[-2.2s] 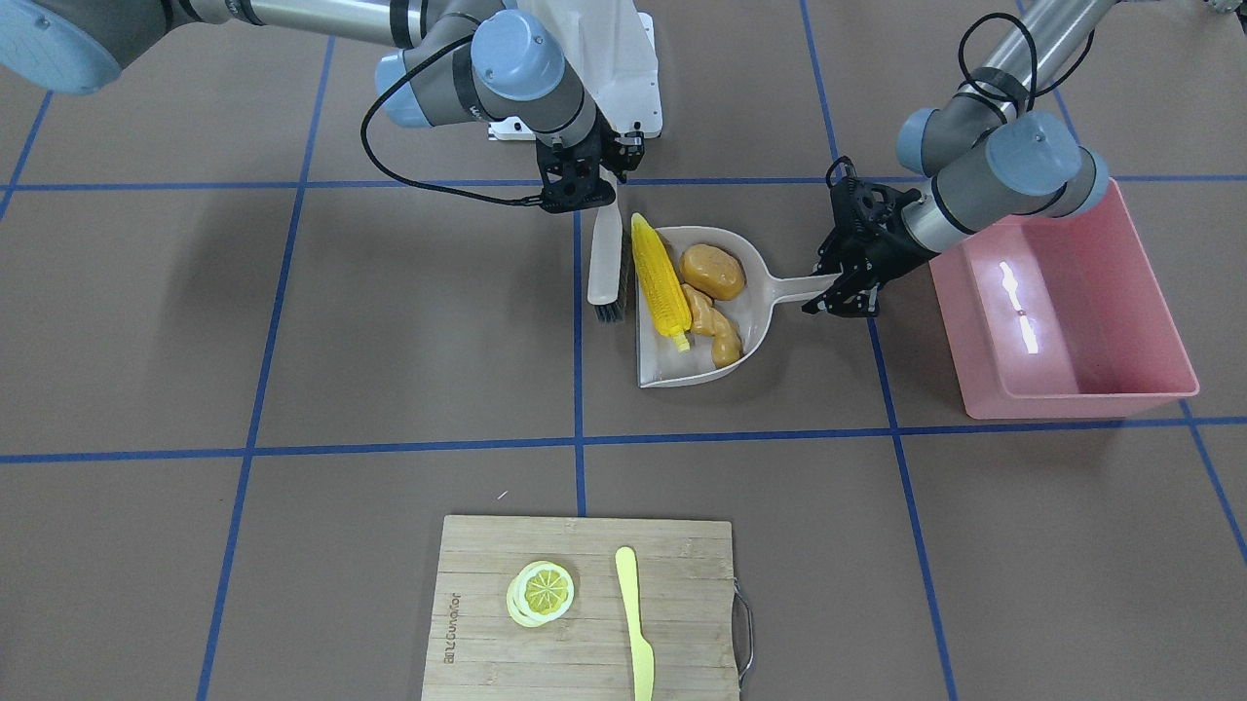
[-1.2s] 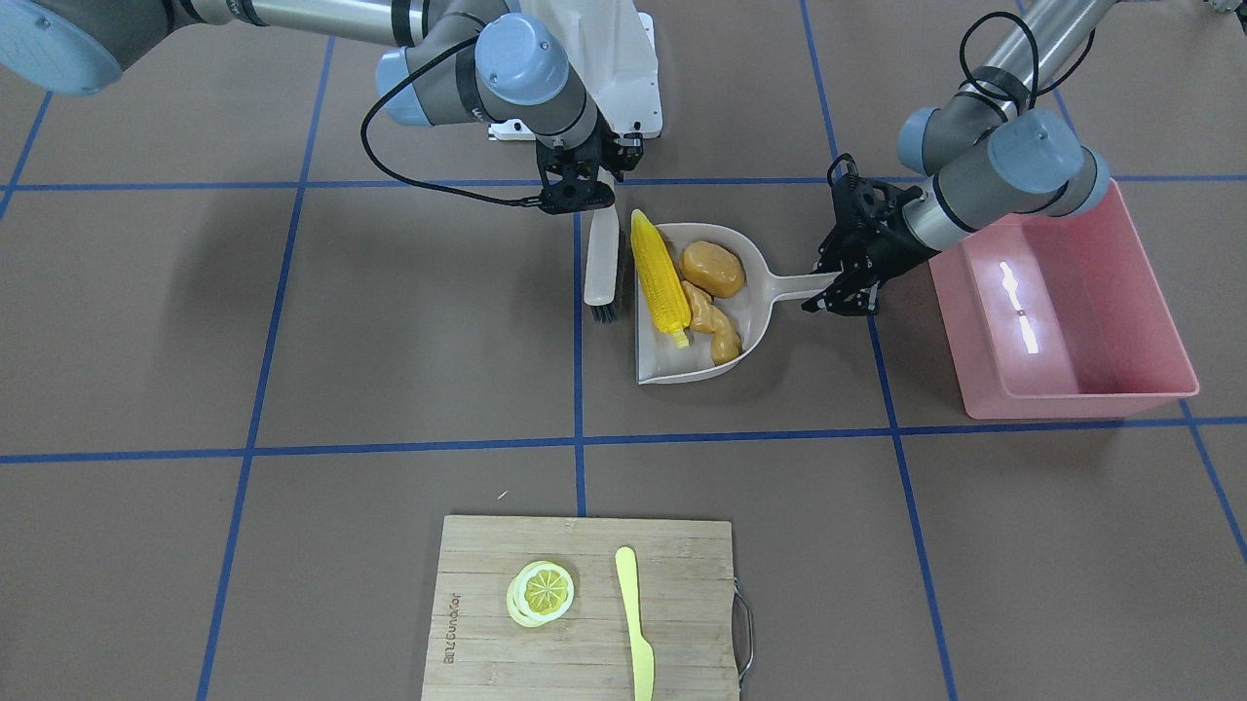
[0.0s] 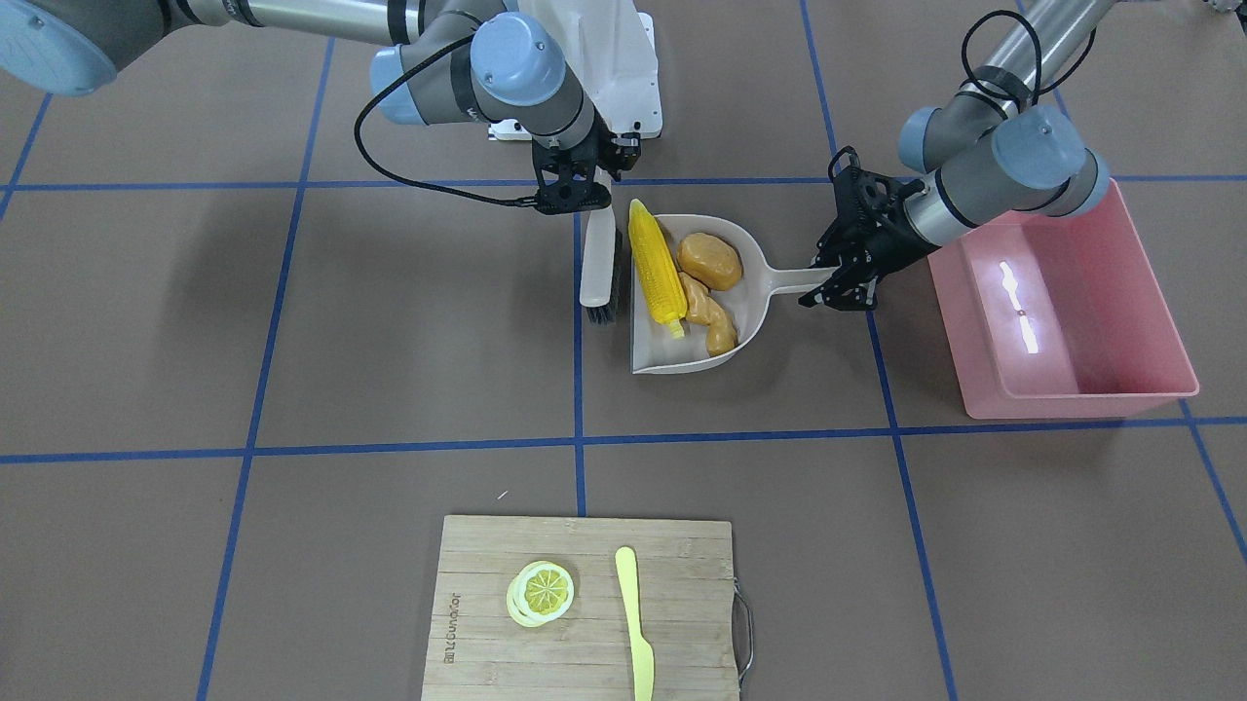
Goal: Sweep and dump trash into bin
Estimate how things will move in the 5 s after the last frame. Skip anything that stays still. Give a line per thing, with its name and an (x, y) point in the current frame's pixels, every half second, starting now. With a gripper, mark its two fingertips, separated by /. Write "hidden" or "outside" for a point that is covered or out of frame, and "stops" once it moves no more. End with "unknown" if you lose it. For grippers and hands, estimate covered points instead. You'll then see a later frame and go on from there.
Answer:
white brush with black bristles: (598, 255) (586, 252) (531, 236) (447, 239) (342, 260) (251, 275) (167, 284) (107, 296) (80, 311) (52, 326) (36, 314)
white dustpan: (711, 292) (709, 290) (705, 277) (699, 259) (689, 238) (709, 218) (748, 198) (827, 186) (964, 184) (1100, 181) (1135, 181)
yellow corn cob: (657, 267) (655, 265) (652, 253) (645, 234) (635, 210) (654, 190) (691, 172) (776, 166) (926, 177) (1076, 188) (1118, 196)
brown potato: (709, 259) (709, 257) (707, 247) (701, 230) (693, 207) (713, 186) (751, 164) (825, 149) (946, 142) (1068, 135) (1101, 139)
ginger root: (705, 313) (705, 310) (701, 301) (694, 285) (684, 263) (706, 243) (747, 224) (834, 210) (984, 204) (1133, 199) (1169, 196)
robot's left gripper: (797, 305)/(794, 285) (796, 303)/(794, 283) (795, 300)/(792, 280) (785, 281)/(784, 261) (775, 263)/(774, 242) (771, 249)/(769, 227) (804, 238)/(800, 215) (901, 185)/(892, 163) (1039, 162)/(1022, 142) (1151, 131)/(1128, 115) (1193, 121)/(1169, 109)
robot's right gripper: (621, 176)/(604, 178) (610, 174)/(592, 176) (554, 153)/(537, 155) (497, 146)/(478, 148) (398, 178)/(379, 181) (256, 200)/(235, 204) (200, 209)/(179, 213) (141, 225)/(120, 226) (103, 249)/(83, 248) stops

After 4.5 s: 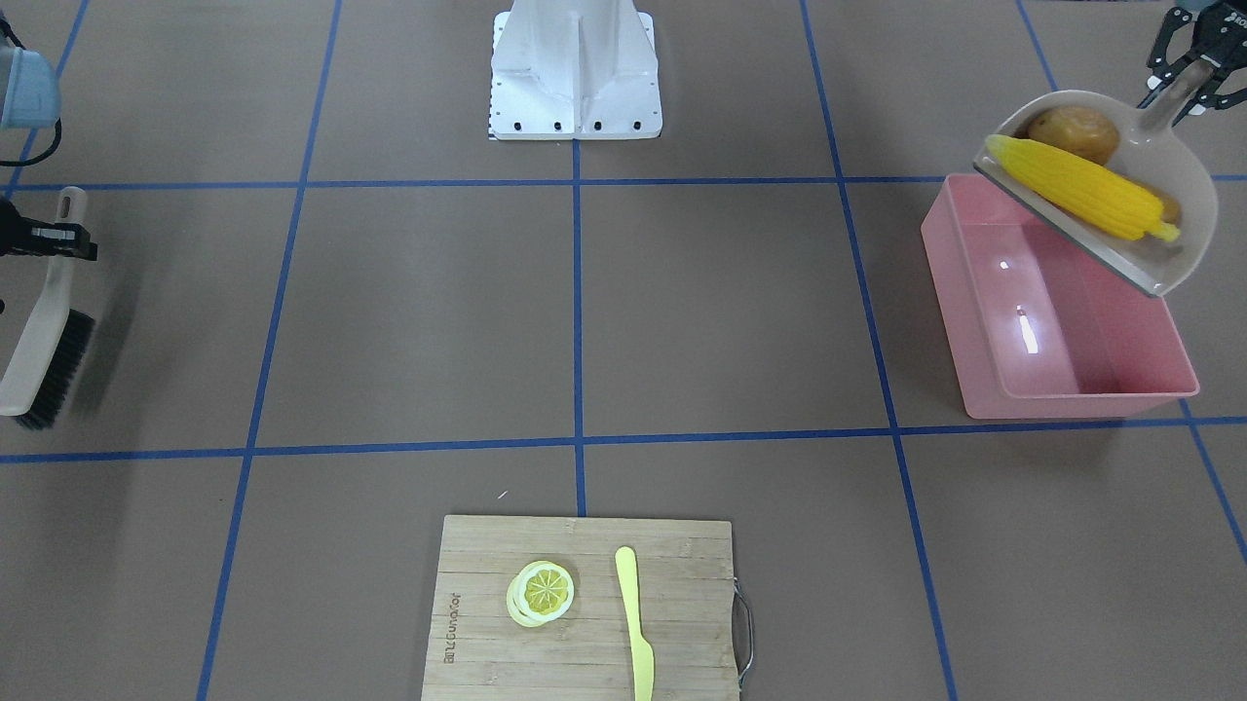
white brush with black bristles: (51, 327) (36, 313) (21, 299) (11, 295) stops
white dustpan: (1107, 181) (1137, 181) (1167, 181) (1164, 183) (1133, 187) (1115, 185) (1105, 180) (1097, 175) (1096, 171) (1093, 170) (1085, 182)
yellow corn cob: (1083, 189) (1120, 197) (1156, 205) (1150, 209) (1108, 211) (1071, 232) (1039, 264) (1010, 293) (998, 300) (990, 306) (990, 306)
brown potato: (1074, 134) (1102, 139) (1130, 144) (1129, 147) (1102, 148) (1079, 158) (1059, 175) (1042, 195) (1038, 241) (1035, 276) (1035, 276)
ginger root: (1140, 199) (1171, 196) (1201, 194) (1193, 194) (1151, 196) (1124, 206) (1107, 221) (1091, 242) (1078, 303) (1068, 350) (1068, 350)
robot's left gripper: (1154, 130)/(1131, 115) (1193, 120)/(1170, 108) (1204, 113)/(1181, 102) (1199, 118)/(1176, 107) (1179, 118)/(1157, 105) (1173, 112)/(1152, 99) (1161, 100)/(1140, 87) (1165, 96)/(1144, 83) (1169, 95)/(1148, 81) (1171, 90)/(1150, 76) (1187, 103)/(1163, 87)
robot's right gripper: (103, 252)/(83, 252) (99, 247)/(79, 247) (62, 225)/(43, 227) (26, 218)/(6, 220) (21, 217)/(1, 219) (31, 219)/outside (39, 219)/outside (33, 219)/outside outside outside outside

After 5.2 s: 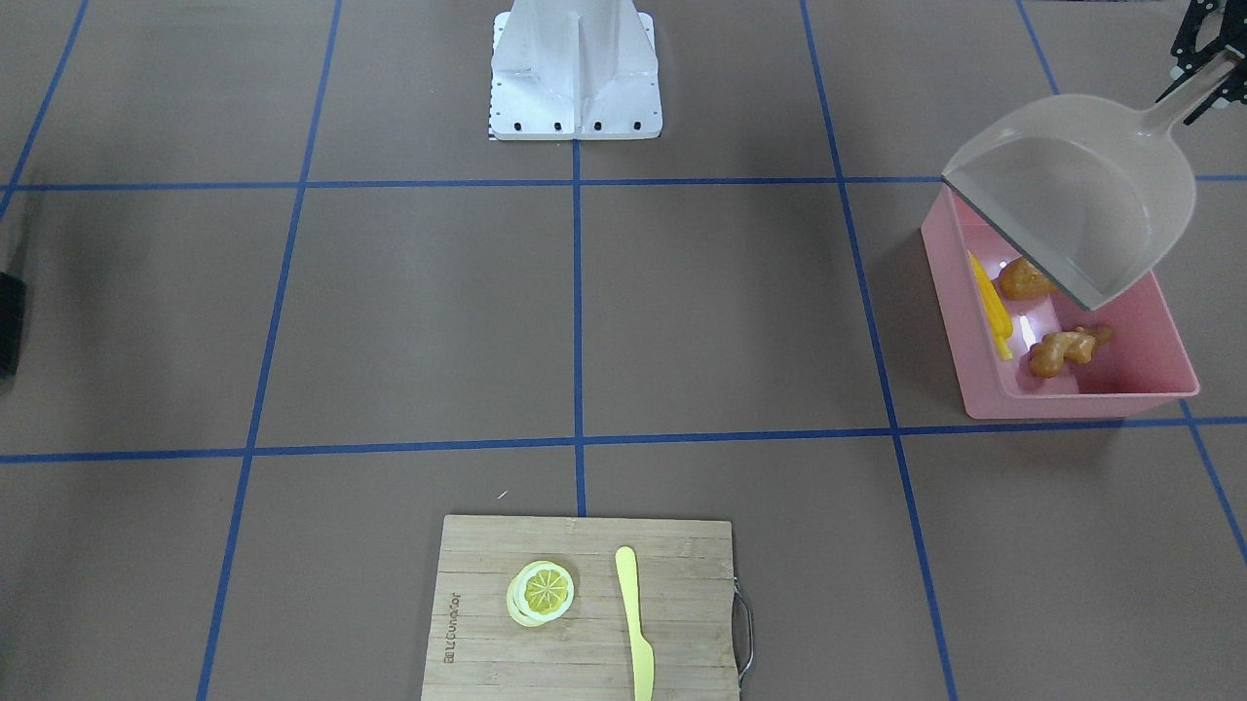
white dustpan: (1081, 187) (961, 218) (841, 249) (746, 275) (724, 286) (704, 296) (707, 300) stops
robot's left gripper: (1179, 120)/(1156, 103) (1045, 170)/(1031, 148) (913, 230)/(907, 207) (838, 285)/(835, 262) (803, 297)/(801, 275) (790, 304)/(789, 282) (791, 305)/(790, 284) (795, 314)/(792, 274) (806, 321)/(800, 259) (902, 297)/(877, 234) (1091, 294)/(1027, 243)

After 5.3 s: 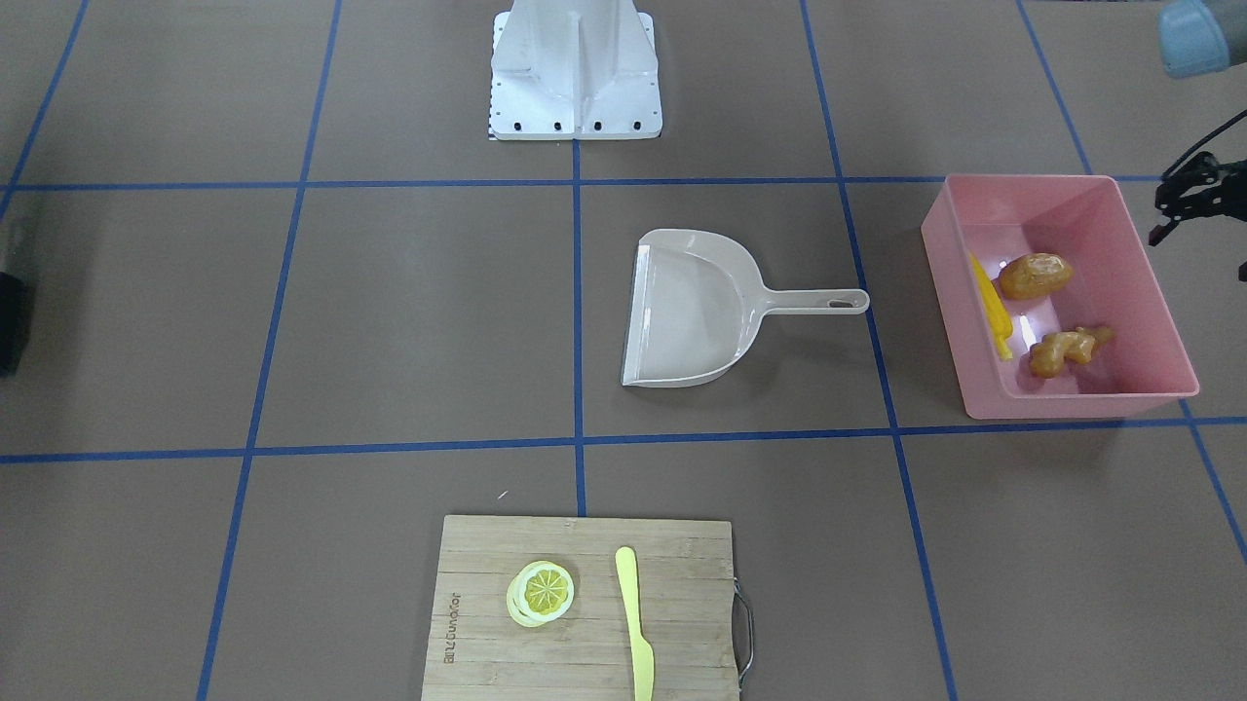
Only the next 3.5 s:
robot's left gripper: (1231, 275)/(1151, 243) outside outside outside outside outside outside outside

